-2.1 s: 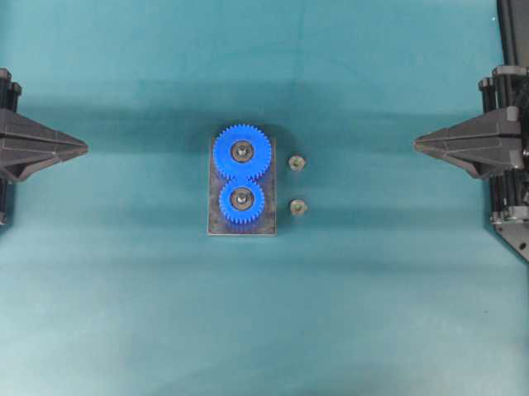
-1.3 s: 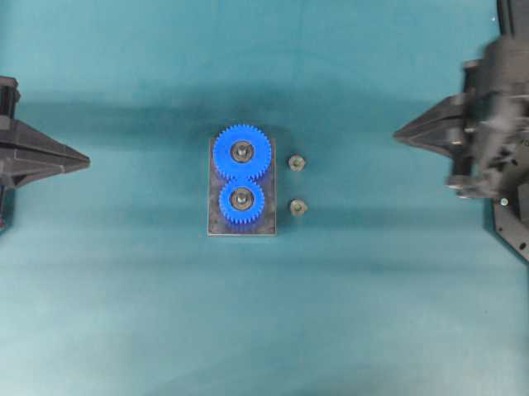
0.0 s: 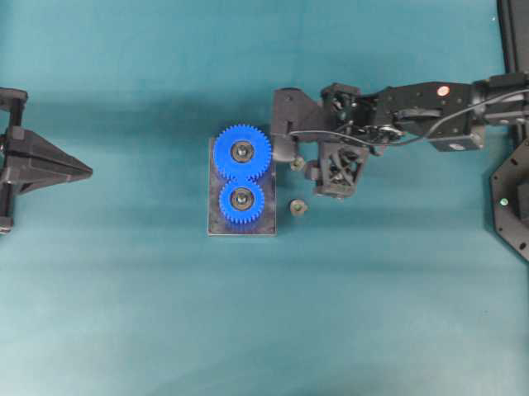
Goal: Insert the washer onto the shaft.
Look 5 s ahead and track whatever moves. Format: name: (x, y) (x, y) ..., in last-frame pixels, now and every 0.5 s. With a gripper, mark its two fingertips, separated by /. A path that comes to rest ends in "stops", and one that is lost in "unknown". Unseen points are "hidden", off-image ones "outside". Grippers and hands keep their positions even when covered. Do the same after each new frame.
small metal washer: (297, 163) (297, 163) (297, 163) (296, 163) (289, 161) (268, 156) (244, 152) stops
robot's right gripper: (304, 177)/(307, 141) (295, 178)/(299, 143) (296, 182)/(299, 148) (296, 176)/(298, 161) (289, 170)/(292, 154) (263, 166)/(265, 149) (238, 157)/(240, 140) (241, 157)/(243, 141) (241, 159)/(243, 142) (239, 159)/(241, 142) (240, 172)/(245, 135)

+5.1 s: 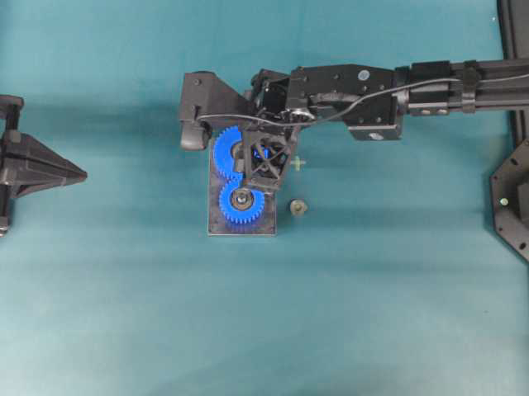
small metal washer: (298, 207) (298, 207) (298, 207) (298, 207) (298, 207) (298, 207) (298, 204) (274, 201) (243, 199) stops
robot's right gripper: (241, 172)/(246, 134) (289, 195)/(290, 156) (295, 216)/(298, 180) (296, 226)/(298, 191) (298, 227)/(300, 194) (300, 220)/(302, 201) (306, 216)/(307, 199) (269, 206)/(269, 188) (243, 207)/(243, 189) stops

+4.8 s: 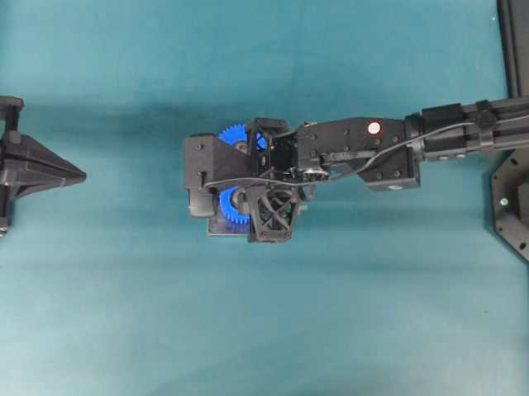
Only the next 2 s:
robot's left gripper: (73, 175)/(73, 178) (73, 175)/(73, 178) (73, 175)/(72, 177) (61, 171)/(61, 173) (61, 171)/(60, 173)
robot's right gripper: (242, 208)/(241, 190) (243, 208)/(243, 190) (244, 214)/(244, 173) (273, 200)/(274, 157) (303, 177)/(306, 136)

